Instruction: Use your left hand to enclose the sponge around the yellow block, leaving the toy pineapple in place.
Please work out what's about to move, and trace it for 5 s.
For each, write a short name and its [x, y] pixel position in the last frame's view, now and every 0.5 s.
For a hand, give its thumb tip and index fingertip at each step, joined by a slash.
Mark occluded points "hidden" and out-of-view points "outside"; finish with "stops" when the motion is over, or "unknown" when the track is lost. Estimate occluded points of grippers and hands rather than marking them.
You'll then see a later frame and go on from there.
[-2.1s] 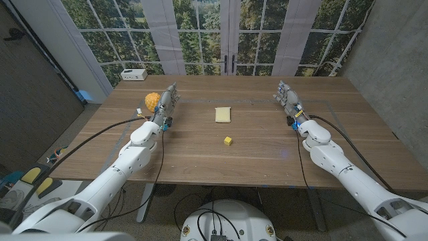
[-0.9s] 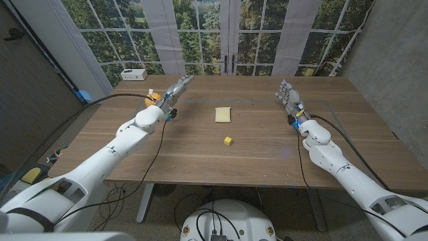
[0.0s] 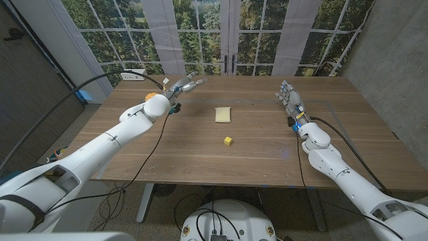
left robot hand: [207, 80]/[197, 72] [213, 84]/[203, 74] [219, 89]/[211, 78] [223, 95]/[216, 81] [224, 102]/[219, 85] [225, 109]/[221, 90] [224, 113]/[222, 93] [224, 118]/[224, 96] [224, 122]/[225, 100] [224, 122]/[226, 103] [223, 119]/[225, 105]
right robot hand: [276, 94]/[284, 81] [277, 94]/[284, 81] [277, 93]/[285, 81] [278, 94]/[286, 82] [279, 95]/[288, 83] [280, 96]/[289, 84] stops

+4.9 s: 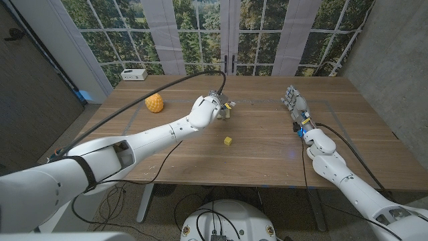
left robot hand: [224, 119]/[225, 105] [221, 118]/[223, 105] [222, 112]/[225, 101] [224, 110]/[227, 99] [225, 111]/[227, 100] [225, 110]/[226, 96] [227, 110]/[228, 95] [226, 111]/[228, 96] [226, 112]/[229, 97] [227, 112]/[230, 99] [227, 112]/[231, 101]

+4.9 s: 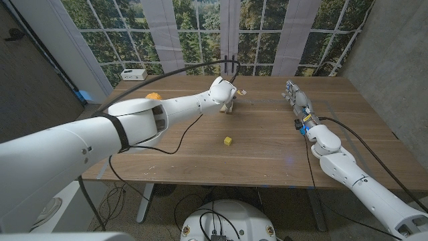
pale yellow sponge: [225, 106] [224, 106] [224, 104] [227, 103] [230, 105] [233, 106] [235, 112] [235, 121] [235, 127] [234, 133] [233, 139]
left robot hand: [227, 112]/[231, 101] [225, 112]/[229, 102] [225, 109]/[229, 100] [227, 109]/[231, 99] [230, 111]/[235, 99] [234, 113]/[238, 100] [235, 120]/[241, 107] [236, 129]/[241, 115] [235, 134]/[241, 121] [233, 140]/[240, 126] [232, 145]/[239, 132]

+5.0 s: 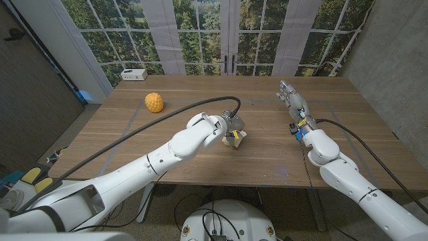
left robot hand: [232, 145]/[239, 132] [232, 146]/[238, 130] [231, 147]/[236, 129] [231, 147]/[234, 127] [233, 145]/[236, 126] [234, 143]/[238, 126] [235, 142]/[240, 125] [231, 141]/[239, 123] [229, 143]/[237, 126] [226, 146]/[236, 130] [223, 149]/[234, 134]

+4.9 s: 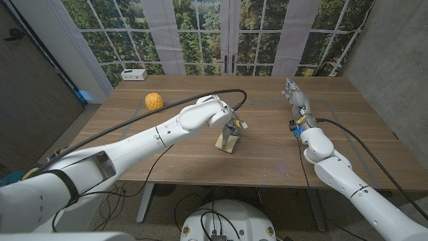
pale yellow sponge: [227, 143] [224, 146] [222, 149] [221, 141] [219, 128] [216, 119] [212, 111] [208, 103] [206, 95] [203, 89] [201, 87]
left robot hand: [223, 149]/[235, 133] [222, 150]/[233, 139] [221, 151]/[232, 145] [217, 143]/[229, 137] [216, 131]/[225, 123] [214, 121]/[219, 114] [212, 112]/[214, 104] [209, 103]/[208, 95] [207, 96]/[204, 87] [206, 90]/[202, 82] [205, 88]/[200, 80]
right robot hand: [282, 92]/[288, 79] [283, 92]/[289, 80] [284, 93]/[290, 80] [283, 91]/[288, 78] [280, 88]/[285, 76] [279, 87]/[283, 74] [277, 85]/[282, 72] stops

